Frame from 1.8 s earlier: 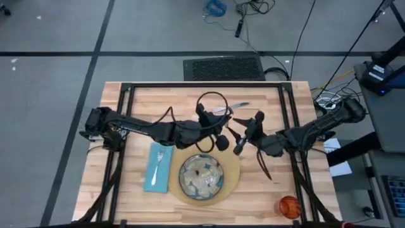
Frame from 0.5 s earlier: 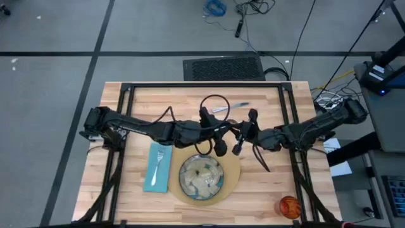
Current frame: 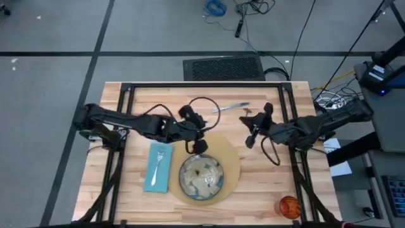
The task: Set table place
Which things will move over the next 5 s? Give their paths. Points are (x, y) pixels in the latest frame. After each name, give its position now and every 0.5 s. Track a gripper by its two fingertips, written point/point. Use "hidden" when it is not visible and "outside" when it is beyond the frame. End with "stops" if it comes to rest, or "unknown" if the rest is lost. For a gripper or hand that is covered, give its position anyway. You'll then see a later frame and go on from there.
metal spoon: (246, 121) (256, 133) (274, 148) (274, 158) (264, 160) (261, 161) (259, 162) stops
left gripper: (206, 122)/(204, 134) (189, 127)/(187, 139) (164, 136)/(161, 147) (160, 145)/(159, 155) (161, 147)/(160, 156) (162, 147)/(162, 155) stops
right gripper: (240, 117)/(239, 119) (254, 140)/(253, 142) (272, 151)/(272, 153) (272, 162)/(272, 165) (263, 168)/(262, 170) (260, 169)/(260, 171) (259, 170)/(258, 172) (258, 172)/(257, 174) (260, 170)/(258, 173) (262, 169)/(258, 170) (262, 168)/(258, 169)

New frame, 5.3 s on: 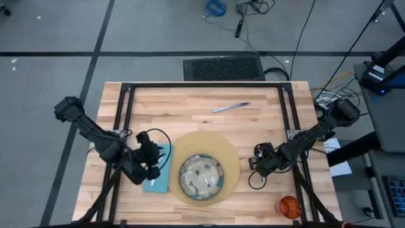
left gripper: (163, 148)/(163, 155) (163, 149)/(163, 156) (163, 149)/(163, 156) (163, 149)/(163, 156) (164, 142)/(166, 148) (165, 140)/(167, 146) (165, 142)/(166, 148) (165, 146)/(166, 152) stops
right gripper: (262, 168)/(259, 168) (263, 175)/(259, 175) (264, 174)/(258, 174) (266, 172)/(257, 174) (259, 134)/(251, 135) (246, 111)/(237, 111) (240, 114)/(230, 114) (239, 110)/(228, 110) (237, 106)/(228, 107) (235, 106)/(228, 106) (234, 107)/(227, 104)

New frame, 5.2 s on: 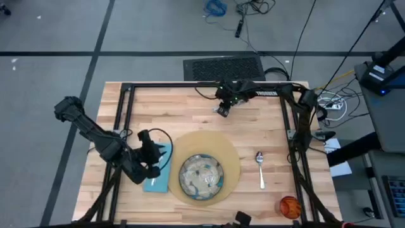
left gripper: (165, 146)/(166, 153) (165, 146)/(166, 153) (166, 148)/(167, 154) (166, 148)/(167, 154) (166, 148)/(167, 154) (166, 148)/(167, 155) (165, 151)/(166, 157) (163, 156)/(164, 162) (161, 161)/(162, 167) stops
right gripper: (233, 107)/(227, 104) (231, 108)/(228, 103) (230, 108)/(228, 104) (230, 109)/(228, 105) (229, 110)/(226, 106) (227, 105)/(220, 103) (229, 108)/(219, 107) (228, 112)/(219, 112) stops

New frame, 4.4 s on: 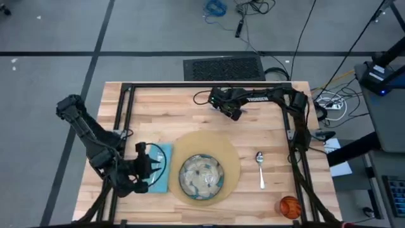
right gripper: (227, 108)/(221, 113) (227, 108)/(221, 112) (227, 107)/(221, 111) (228, 106)/(221, 107) (230, 108)/(222, 108) (232, 110)/(224, 109) (232, 111)/(225, 108) (229, 112)/(225, 106) (229, 111)/(226, 105) (229, 111)/(227, 106) (227, 112)/(227, 109)

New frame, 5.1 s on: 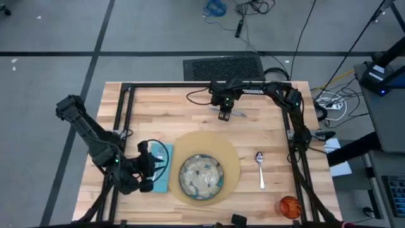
metal table knife: (228, 111) (237, 117) (238, 118) (234, 117) (234, 117) stops
left gripper: (164, 160)/(165, 167) (164, 160)/(165, 167) (164, 160)/(165, 166) (166, 158)/(167, 164) (165, 160)/(166, 166) (164, 164)/(165, 170) (162, 168)/(162, 174) stops
right gripper: (227, 113)/(227, 110) (232, 118)/(232, 115) (236, 121)/(234, 117) (234, 123)/(230, 119) (233, 121)/(226, 119) (232, 119)/(225, 118) stops

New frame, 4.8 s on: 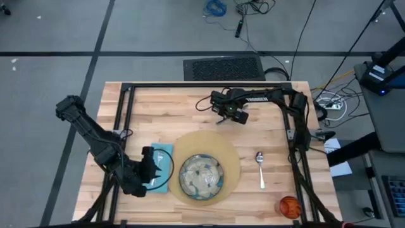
metal table knife: (232, 115) (231, 115) (231, 116) (234, 118) (237, 122) (241, 131) (244, 140) (244, 142) stops
right gripper: (230, 118)/(227, 117) (231, 118)/(228, 117) (232, 119)/(228, 118) (235, 121)/(232, 120) (239, 124)/(235, 125) (243, 134)/(240, 134) (246, 142)/(242, 142) (246, 144)/(242, 144) (246, 146)/(242, 146) stops

